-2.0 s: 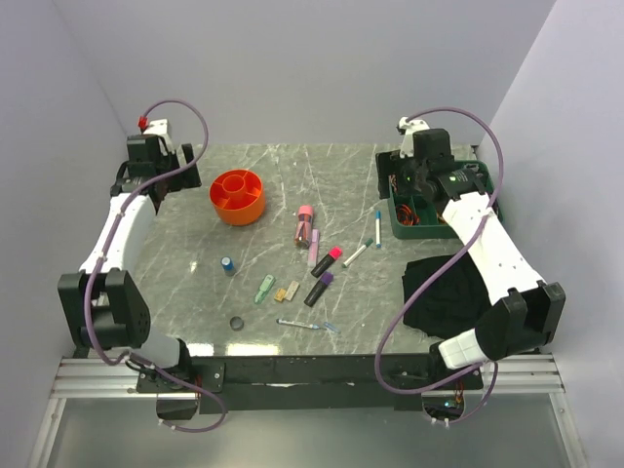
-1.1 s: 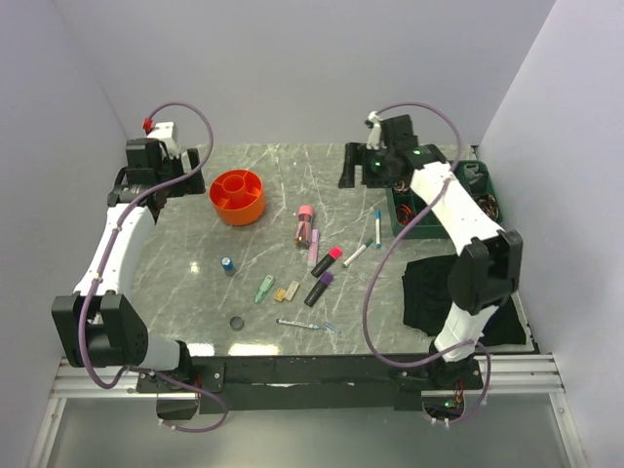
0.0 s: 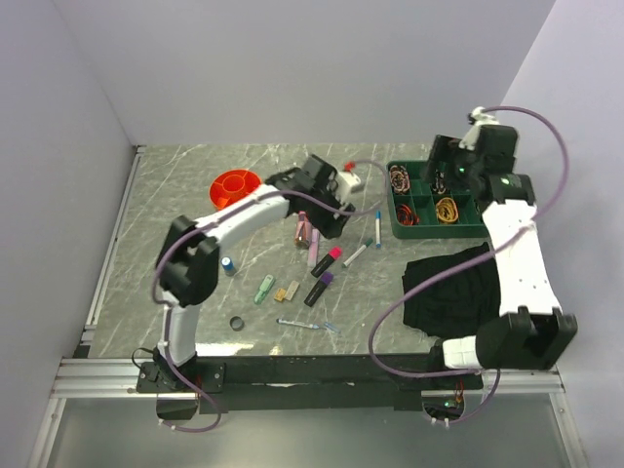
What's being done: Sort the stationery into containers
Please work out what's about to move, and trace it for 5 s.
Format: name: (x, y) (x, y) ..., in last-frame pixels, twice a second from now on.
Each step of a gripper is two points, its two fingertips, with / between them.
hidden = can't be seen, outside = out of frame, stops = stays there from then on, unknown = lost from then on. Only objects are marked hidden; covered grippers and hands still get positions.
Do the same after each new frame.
black highlighter with pink cap: (327, 261) (327, 261) (327, 261) (323, 259) (324, 190) (255, 150) (238, 157) (232, 159) (233, 175) stops
robot's left gripper: (325, 218)/(339, 235) (326, 238)/(339, 255) (328, 244)/(340, 259) (331, 251)/(335, 257) (343, 195)/(347, 198) (255, 151)/(260, 154) (237, 144)/(242, 147) (232, 146)/(237, 148) (228, 150)/(239, 155) (276, 147)/(288, 164) (313, 247)/(324, 259)
robot's right gripper: (423, 171)/(455, 178) (437, 176)/(471, 182) (439, 177)/(472, 184) (438, 178)/(471, 185) (438, 177)/(470, 183) (414, 174)/(446, 176) (409, 178)/(442, 177) (408, 180)/(440, 178) (407, 181)/(440, 179) (406, 187)/(439, 185) (441, 166)/(474, 178)

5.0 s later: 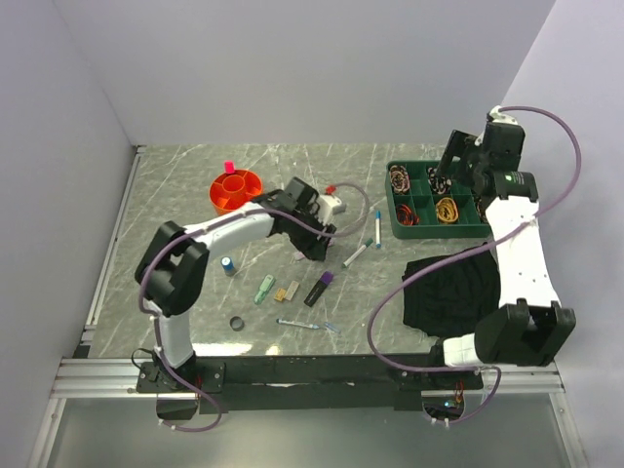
black highlighter with purple cap: (319, 289) (318, 289) (315, 289) (304, 262) (282, 195) (261, 134) (243, 142) (241, 158) (235, 169) (228, 178) (228, 178)
robot's left gripper: (313, 247)/(324, 259) (319, 264)/(330, 277) (320, 272)/(329, 282) (323, 278)/(328, 283) (332, 228)/(337, 233) (261, 112)/(268, 115) (239, 121)/(247, 125) (242, 145)/(249, 148) (235, 143)/(250, 149) (322, 200)/(328, 216) (324, 226)/(329, 240)
robot's right gripper: (441, 166)/(474, 178) (437, 177)/(470, 187) (436, 178)/(469, 188) (436, 179)/(469, 189) (436, 180)/(469, 190) (437, 180)/(470, 189) (438, 179)/(471, 188) (438, 182)/(471, 190) (434, 183)/(467, 190) (428, 182)/(461, 185) (427, 180)/(460, 184)

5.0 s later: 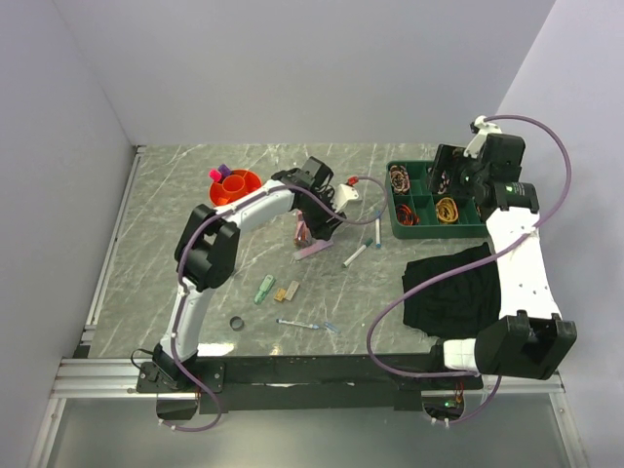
pastel lilac highlighter: (313, 249) (313, 249) (312, 247) (314, 251) (299, 206) (249, 146) (241, 151) (239, 164) (240, 173) hidden hidden
robot's left gripper: (324, 226)/(329, 240) (321, 238)/(326, 251) (324, 241)/(327, 247) (327, 246)/(328, 247) (316, 145)/(318, 147) (251, 133)/(253, 135) (243, 142)/(245, 143) (243, 150)/(246, 151) (240, 160)/(247, 166) (236, 143)/(245, 151) (326, 208)/(333, 220)
robot's right gripper: (427, 180)/(460, 185) (429, 183)/(461, 189) (429, 184)/(461, 190) (429, 185)/(461, 190) (430, 184)/(463, 189) (430, 185)/(463, 190) (432, 182)/(465, 186) (426, 183)/(460, 184) (422, 184)/(456, 184) (412, 189)/(444, 185) (409, 199)/(441, 195)

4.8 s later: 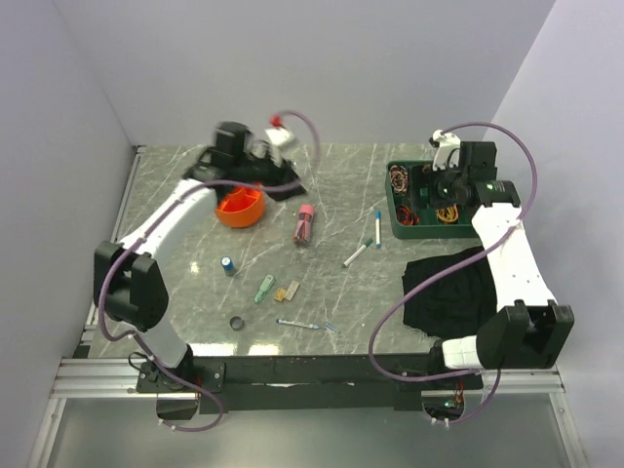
white marker with green cap: (358, 253) (358, 253) (358, 253) (359, 249) (361, 246) hidden (273, 154) (262, 167) (253, 177) (249, 182) (249, 182)
robot's left gripper: (298, 179)/(306, 192) (351, 224)/(356, 231) (359, 244)/(364, 251) (363, 244)/(369, 251) (369, 244)/(369, 244) (334, 202)/(334, 203) (283, 142)/(283, 143) (262, 158)/(263, 158) (257, 166)/(263, 170) (264, 138)/(271, 145) (243, 140)/(257, 142)
robot's right gripper: (405, 201)/(435, 196) (440, 183)/(476, 187) (457, 188)/(493, 198) (457, 189)/(492, 199) (455, 192)/(490, 202) (450, 191)/(484, 201) (449, 185)/(482, 193) (441, 184)/(475, 189) (434, 184)/(468, 187) (429, 186)/(462, 189) (380, 199)/(402, 197)

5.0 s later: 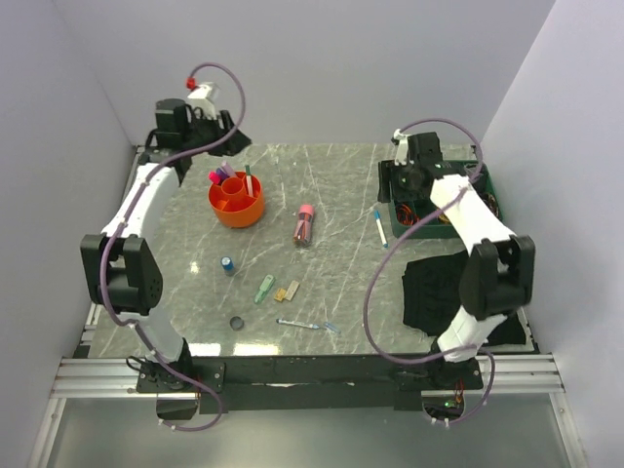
white marker with blue cap: (380, 228) (380, 228) (380, 228) (380, 228) (377, 230) (332, 183) (256, 152) (245, 163) (246, 170) (248, 181) hidden
robot's left gripper: (237, 139)/(251, 141) (203, 138)/(221, 141) (201, 140)/(219, 143) (197, 142)/(215, 144) (201, 146)/(218, 148) (198, 152)/(216, 155) (153, 180)/(182, 172) (152, 192)/(181, 182) (153, 193)/(182, 184) (154, 192)/(183, 183) (225, 176)/(249, 195)
robot's right gripper: (380, 199)/(400, 196) (367, 196)/(382, 193) (372, 210)/(385, 207) (368, 220)/(380, 217) (372, 222)/(376, 221) (337, 188)/(337, 188) (254, 141)/(254, 141) (241, 158)/(241, 158) (240, 156)/(240, 156) (240, 171)/(246, 166) (286, 143)/(304, 136)

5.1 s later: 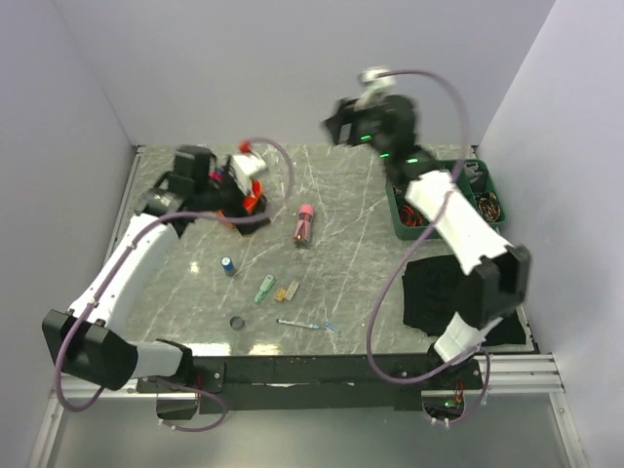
thin white and blue pen: (299, 324) (299, 324) (299, 324) (299, 324) (299, 324) (299, 324) (299, 323) (292, 314) (263, 267) (245, 243) (237, 233)
robot's left gripper: (250, 194)/(269, 220) (274, 264)/(281, 285) (273, 289)/(276, 312) (283, 297)/(285, 312) (293, 313)/(294, 325) (300, 320)/(300, 328) (302, 323)/(302, 329) (290, 317)/(290, 317) (272, 267)/(272, 267) (253, 237)/(253, 238) (241, 230)/(241, 231)
robot's right gripper: (322, 124)/(343, 119) (360, 236)/(373, 222) (354, 293)/(360, 272) (361, 281)/(372, 262) (365, 280)/(377, 261) (367, 281)/(379, 262) (368, 288)/(378, 269) (371, 292)/(382, 271) (344, 310)/(352, 294) (328, 320)/(336, 303) (322, 319)/(332, 302)

